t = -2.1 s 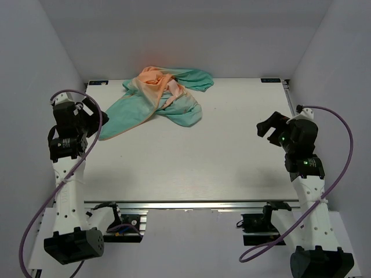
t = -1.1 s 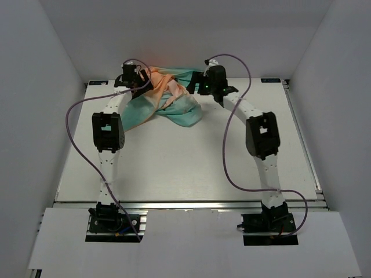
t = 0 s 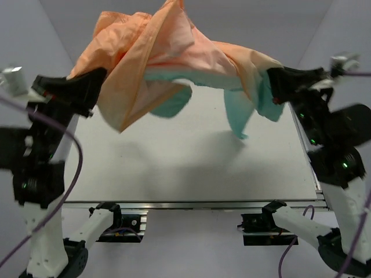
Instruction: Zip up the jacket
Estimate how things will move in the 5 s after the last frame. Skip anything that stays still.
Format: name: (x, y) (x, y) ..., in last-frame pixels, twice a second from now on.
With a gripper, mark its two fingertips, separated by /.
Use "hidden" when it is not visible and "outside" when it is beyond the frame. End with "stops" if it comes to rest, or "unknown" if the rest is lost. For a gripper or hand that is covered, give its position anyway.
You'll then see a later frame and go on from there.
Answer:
orange and teal hooded jacket: (172, 65) (187, 135) (189, 140) (189, 138) (189, 137) (189, 131) (188, 125) (188, 125) (188, 125) (187, 127) (188, 129)
robot's left gripper: (104, 63)/(104, 63) (141, 75)/(141, 75) (151, 119)/(165, 111) (135, 169)/(149, 158) (136, 187)/(149, 174) (124, 173)/(134, 159) (100, 141)/(111, 125) (128, 155)/(143, 143) (127, 155)/(142, 143) (127, 155)/(142, 144) (128, 157)/(143, 146)
robot's right gripper: (266, 61)/(266, 61) (236, 82)/(236, 82) (214, 116)/(231, 116) (235, 170)/(252, 174) (243, 169)/(260, 175) (256, 138)/(270, 145) (249, 120)/(267, 125) (209, 154)/(220, 151) (216, 155)/(216, 155) (209, 147)/(209, 147) (217, 154)/(231, 152)

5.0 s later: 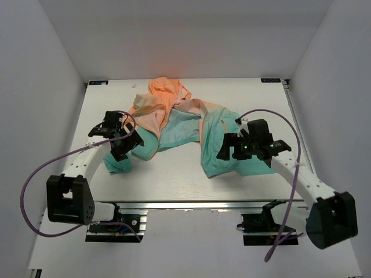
robot's left gripper: (128, 157)/(142, 145) (134, 162)/(150, 153) (133, 163)/(149, 154) (133, 162)/(149, 153) (134, 163)/(150, 154) (134, 162)/(150, 153) (133, 163)/(149, 154) (133, 163)/(149, 154) (135, 163)/(149, 155) (144, 158)/(145, 157) (147, 154)/(147, 154)
robot's right gripper: (217, 157)/(231, 156) (203, 171)/(217, 164) (206, 169)/(206, 169) (189, 159)/(189, 159) (217, 170)/(217, 170) (215, 167)/(220, 166) (205, 169)/(212, 166) (192, 179)/(206, 171) (191, 178)/(205, 171) stops

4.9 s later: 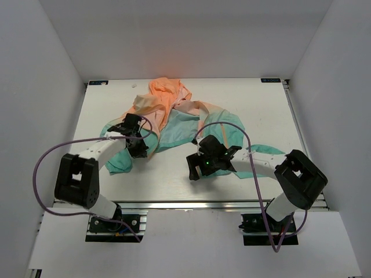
robot's left gripper: (145, 156)/(145, 156) (160, 171)/(160, 171) (159, 190)/(176, 185) (136, 150)/(153, 141) (144, 121)/(161, 122) (151, 112)/(163, 114) (163, 106)/(163, 106) (185, 117)/(187, 117) (161, 107)/(177, 99) (126, 164)/(142, 152) (129, 178)/(144, 165)
robot's right gripper: (190, 178)/(204, 172) (188, 180)/(201, 174) (192, 182)/(205, 176) (184, 175)/(197, 164) (188, 178)/(201, 167) (198, 177)/(212, 168) (199, 177)/(214, 168) (204, 180)/(218, 173) (189, 166)/(204, 159) (151, 143)/(167, 139) (155, 135)/(168, 133)

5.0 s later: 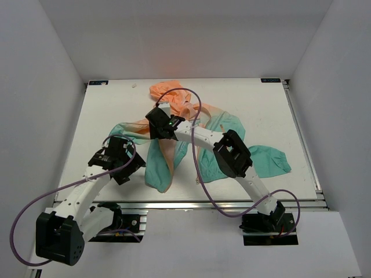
robot's left gripper: (129, 178)/(144, 165) (135, 172)/(150, 162) (137, 176)/(153, 166) (138, 175)/(154, 167) (140, 169)/(157, 163) (161, 168)/(177, 166) (176, 156)/(191, 153) (187, 148)/(201, 146) (180, 152)/(196, 152) (167, 164)/(184, 162) (167, 164)/(184, 162)
robot's right gripper: (155, 135)/(168, 133) (163, 130)/(163, 130) (178, 136)/(178, 136) (192, 134)/(192, 134) (189, 133)/(204, 127) (196, 166)/(208, 162) (200, 176)/(213, 174) (216, 178)/(231, 176) (212, 176)/(226, 171) (220, 182)/(232, 179) (219, 184)/(231, 180)

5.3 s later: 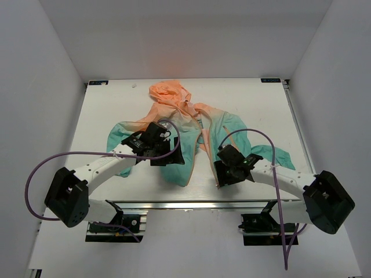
robot's left gripper: (167, 164)/(184, 162) (166, 164)/(183, 162) (168, 163)/(185, 162) (192, 159)/(204, 158) (207, 157)/(207, 157) (205, 158)/(211, 157) (212, 161)/(212, 161) (214, 160)/(214, 160) (215, 159)/(215, 159) (213, 157)/(215, 157) (177, 168)/(193, 169)
robot's right gripper: (220, 184)/(231, 181) (220, 183)/(228, 181) (219, 180)/(219, 180) (208, 168)/(208, 168) (208, 169)/(208, 169) (208, 169)/(208, 169) (208, 169)/(208, 169) (204, 171)/(211, 170) (206, 169)/(207, 169) (208, 169)/(208, 169) (221, 170)/(221, 170)

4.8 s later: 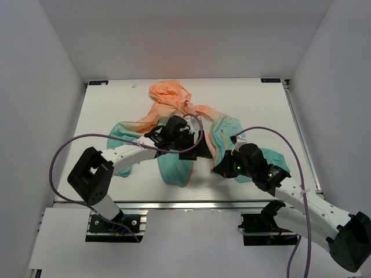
robot's left gripper: (197, 158)/(212, 157) (169, 174)/(185, 177) (170, 177)/(184, 180) (173, 179)/(185, 183) (181, 182)/(181, 182) (197, 168)/(197, 168) (204, 151)/(204, 151) stops
robot's right gripper: (214, 169)/(214, 169) (222, 172)/(222, 172) (223, 172)/(223, 172) (224, 172)/(224, 172) (225, 171)/(225, 171) (222, 167)/(222, 167) (212, 160)/(212, 160) (209, 158)/(209, 158) stops

